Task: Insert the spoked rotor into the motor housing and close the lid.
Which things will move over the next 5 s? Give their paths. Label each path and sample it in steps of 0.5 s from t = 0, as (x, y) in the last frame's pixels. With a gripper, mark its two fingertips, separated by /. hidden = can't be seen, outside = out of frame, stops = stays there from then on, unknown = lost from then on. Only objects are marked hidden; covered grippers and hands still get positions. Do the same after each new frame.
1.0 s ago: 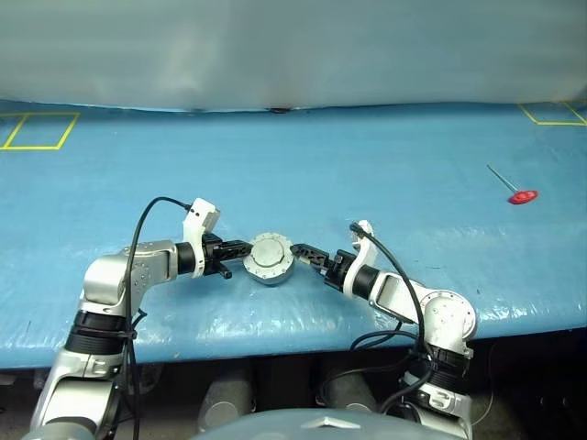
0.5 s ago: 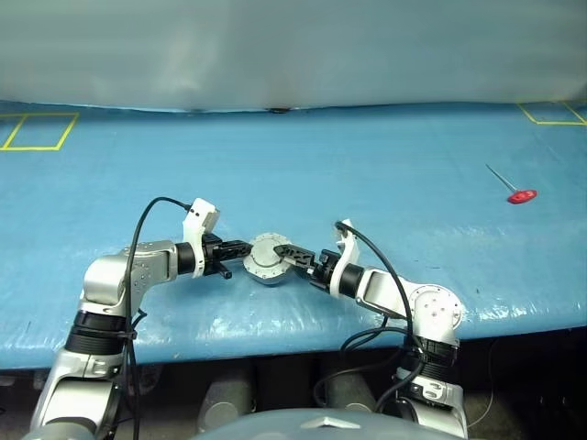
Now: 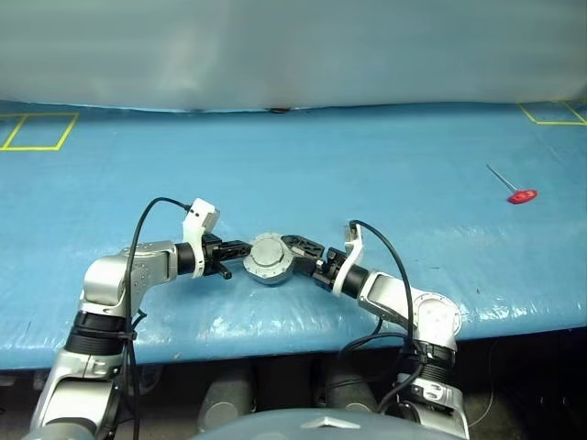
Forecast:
round silver motor housing with lid: (269, 258) (269, 258) (270, 258) (272, 258) (272, 257) (273, 257) (273, 257) (271, 259) (268, 260) (269, 252) (264, 230)
left gripper: (252, 247)/(249, 254) (253, 247)/(249, 254) (253, 247)/(250, 254) (254, 248)/(251, 255) (255, 249)/(251, 255) (255, 249)/(252, 256) (256, 249)/(252, 256) (254, 248)/(250, 256) (244, 245)/(240, 254) (223, 239)/(222, 251) (221, 240)/(223, 257)
right gripper: (281, 237)/(283, 262) (274, 258)/(280, 279) (276, 258)/(283, 276) (279, 258)/(285, 274) (282, 258)/(287, 272) (285, 258)/(290, 270) (287, 259)/(291, 269) (283, 263)/(288, 272) (280, 265)/(286, 275) (282, 258)/(287, 269) (278, 238)/(282, 249)

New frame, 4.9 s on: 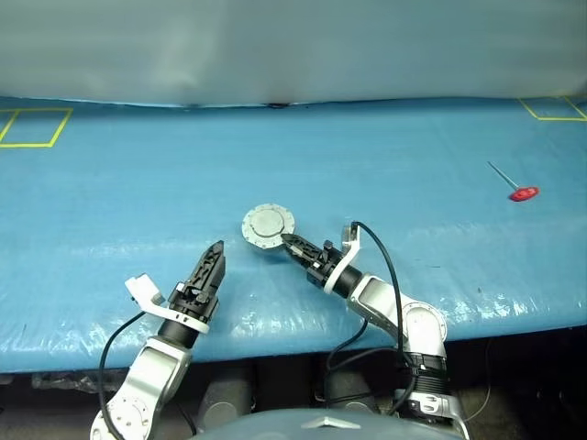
round silver motor housing with lid: (268, 227) (251, 239) (234, 251) (229, 255) (228, 257) (218, 230) (207, 202) (210, 183) (207, 190) (205, 198) (208, 197)
left gripper: (222, 240)/(224, 256) (217, 240)/(221, 261) (213, 240)/(218, 266) (217, 243)/(221, 266) (224, 245)/(225, 265) (213, 217)/(214, 236) (202, 189)/(204, 208) (205, 169)/(206, 188) (197, 175)/(197, 201) (181, 224)/(182, 243) (172, 256)/(212, 257)
right gripper: (281, 236)/(284, 247) (265, 247)/(270, 257) (250, 258)/(256, 268) (244, 259)/(252, 271) (242, 256)/(253, 272) (264, 254)/(260, 272) (286, 252)/(267, 272) (297, 252)/(270, 276) (298, 255)/(270, 278) (301, 253)/(273, 276) (318, 240)/(288, 258)

